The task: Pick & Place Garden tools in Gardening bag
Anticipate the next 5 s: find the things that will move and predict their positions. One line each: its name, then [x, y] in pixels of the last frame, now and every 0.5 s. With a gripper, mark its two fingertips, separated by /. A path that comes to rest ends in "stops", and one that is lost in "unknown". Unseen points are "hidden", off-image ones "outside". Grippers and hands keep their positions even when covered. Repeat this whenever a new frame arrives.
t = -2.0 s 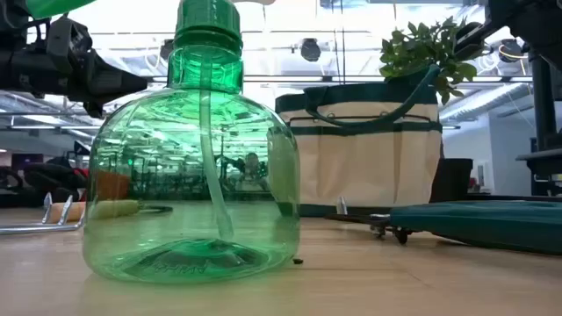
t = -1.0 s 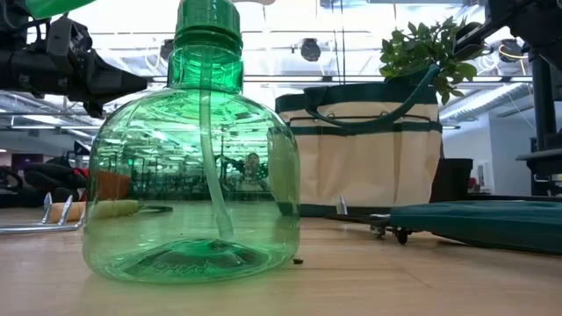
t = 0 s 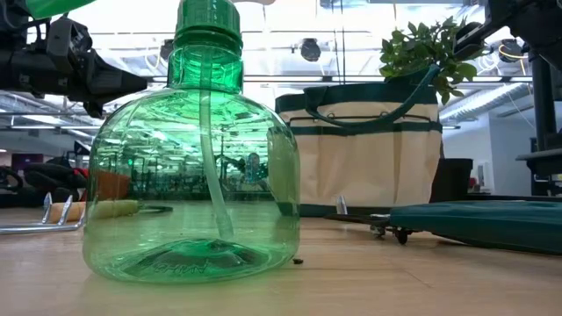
robot's left gripper: [148, 85]/[148, 83] [148, 85]/[148, 83] [148, 85]/[148, 83] [148, 85]/[148, 83] [148, 85]/[148, 83] [148, 82]/[148, 80] [146, 73]/[145, 71] [145, 43]/[139, 33] [147, 34]/[140, 19] [152, 10]/outside outside

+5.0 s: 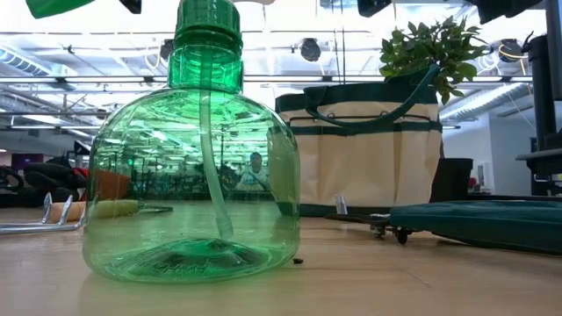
green spray bottle: [192, 156] [192, 156] [192, 156] [192, 156] [191, 154] [183, 141] [238, 36] [315, 34] [379, 70] [387, 118] [396, 125]
beige and green gardening bag: [356, 149] [356, 149] [356, 149] [356, 149] [356, 149] [356, 149] [356, 149] [356, 149] [358, 149] [368, 149] [374, 148]
robot's right gripper: outside outside outside outside/[201, 22] outside/[206, 20] outside outside outside [369, 10]/[368, 14] [389, 66]/[387, 69] [404, 69]/[402, 72]

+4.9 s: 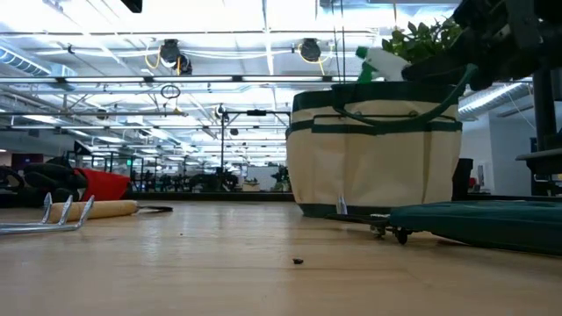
green spray bottle: [395, 126] [397, 123] [404, 118] [397, 140] [397, 140] [397, 141] [396, 141] [395, 141] [395, 141] [394, 141] [391, 139]
beige and green gardening bag: [374, 148] [374, 148] [385, 145] [385, 145] [385, 145] [386, 145] [386, 145] [386, 145] [386, 145] [385, 145] [378, 144]
robot's left gripper: outside outside outside [205, 9]/outside [241, 21]/[236, 6] [241, 22]/[236, 7] [240, 26]/[235, 11] [270, 42]/[266, 32] [317, 69]/[301, 73] [313, 99]/[293, 108] [292, 120]/[291, 120]
robot's right gripper: [402, 73]/[400, 76] [407, 71]/[405, 74] [416, 62]/[411, 67] [416, 70]/[409, 76] outside/[393, 17] [388, 53]/[382, 67] [391, 88]/[387, 95] [382, 91]/[381, 93] [384, 93]/[383, 96] [385, 93]/[383, 96] [382, 89]/[381, 93]

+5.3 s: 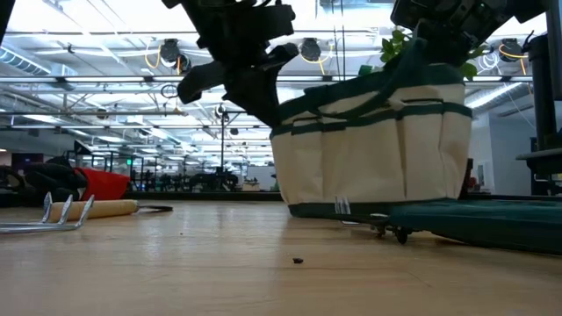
green spray bottle: [387, 136] [388, 125] [393, 116] [393, 112] [377, 121] stops
beige and green gardening bag: [373, 144] [371, 140] [374, 134] [375, 132] [362, 141] stops
robot's left gripper: [278, 128]/[278, 128] [269, 128]/[269, 129] [281, 119]/[280, 119] [293, 108]/[293, 108] [287, 109]/[283, 114] [271, 102]/[267, 107] [212, 46]/[206, 48] [146, 91]/[148, 92] [110, 140]/[122, 144] [96, 164]/[109, 168] [87, 185]/[100, 190]
robot's right gripper: [385, 89]/[383, 93] [403, 74]/[398, 78] [411, 64]/[404, 68] [409, 64]/[402, 68] [408, 52]/[389, 64] [397, 42]/[378, 55] [399, 22]/[380, 38] [398, 22]/[379, 38] [398, 22]/[379, 38] [397, 33]/[379, 48] [397, 33]/[378, 48]

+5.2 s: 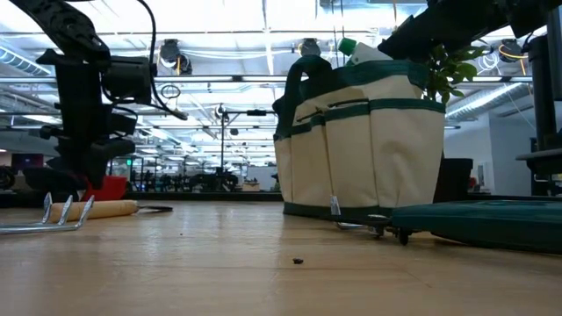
green spray bottle: [374, 123] [374, 123] [374, 123] [374, 123] [374, 123] [374, 123] [359, 125] [343, 127] [335, 130] [330, 132] [330, 132]
beige and green gardening bag: [359, 142] [359, 142] [359, 142] [359, 142] [359, 142] [358, 142] [343, 144] [328, 145] [320, 146] [315, 147] [315, 147]
black and red gloves: [76, 186] [97, 173] [188, 79] [246, 53] [293, 50] [340, 46] [334, 67] [322, 85] hidden hidden hidden
robot's left gripper: [89, 186]/[98, 190] [112, 177]/[113, 177] [208, 74]/[208, 73] [274, 4]/[273, 4] outside [344, 36]/[343, 36] [332, 50]/[332, 50] [313, 91]/[310, 92] [313, 96]/[306, 102] [312, 47]/[300, 55] [318, 72]/[317, 73]

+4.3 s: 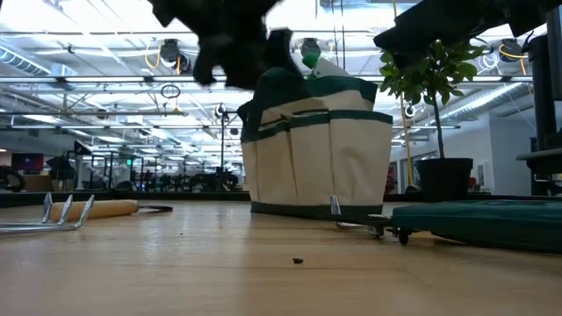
green spray bottle: [330, 132] [330, 132] [327, 134] [318, 140] stops
wooden-handled garden tool: [90, 211] [90, 211] [90, 211] [90, 211] [90, 211] [90, 211] [90, 211] [90, 211] [95, 196] [119, 149] [207, 7]
robot's left gripper: [309, 85]/[293, 96] [317, 68]/[313, 71] [319, 91]/[319, 91] [299, 138]/[299, 138] [283, 46]/[283, 46] [210, 63]/[206, 59] [148, 156]/[154, 151] [130, 195]/[142, 189] [128, 215]/[133, 214] [167, 144]/[170, 142] outside
robot's right gripper: [392, 24]/[374, 40] [392, 24]/[375, 41] [393, 24]/[375, 41] [393, 25]/[375, 42] [394, 27]/[376, 43] [429, 58]/[405, 78] [427, 79]/[403, 96] [421, 68]/[397, 86] [421, 67]/[397, 85] [421, 66]/[396, 84] [416, 57]/[392, 76]

